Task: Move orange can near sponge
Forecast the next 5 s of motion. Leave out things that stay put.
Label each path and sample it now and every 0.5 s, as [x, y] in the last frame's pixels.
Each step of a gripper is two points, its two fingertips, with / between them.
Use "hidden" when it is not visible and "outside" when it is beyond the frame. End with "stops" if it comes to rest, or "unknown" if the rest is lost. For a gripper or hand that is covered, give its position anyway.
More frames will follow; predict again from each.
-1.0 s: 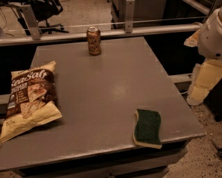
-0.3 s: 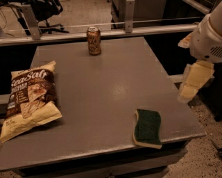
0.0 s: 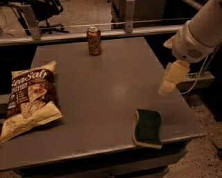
orange soda can: [94, 41] [94, 41] [94, 41] [94, 41] [94, 41] [94, 41] [91, 42] [89, 42] [96, 37] [117, 54] [135, 68]
robot gripper: [162, 93]/[164, 44] [137, 78]/[147, 38] [116, 62]/[130, 30] [104, 53]/[119, 26] [93, 49]/[109, 26] [86, 47]/[103, 29] [83, 45]/[95, 33] [84, 43]/[92, 34] [91, 40]/[98, 30] [114, 58]/[118, 44] [134, 75]/[136, 57]

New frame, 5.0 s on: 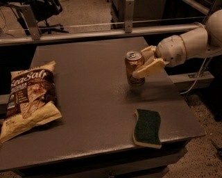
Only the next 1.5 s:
orange soda can: [135, 68] [144, 79] [150, 88] [150, 91]
robot gripper: [134, 75]/[136, 57] [144, 87]/[145, 66] [151, 97]/[149, 73] [151, 100]/[150, 76]

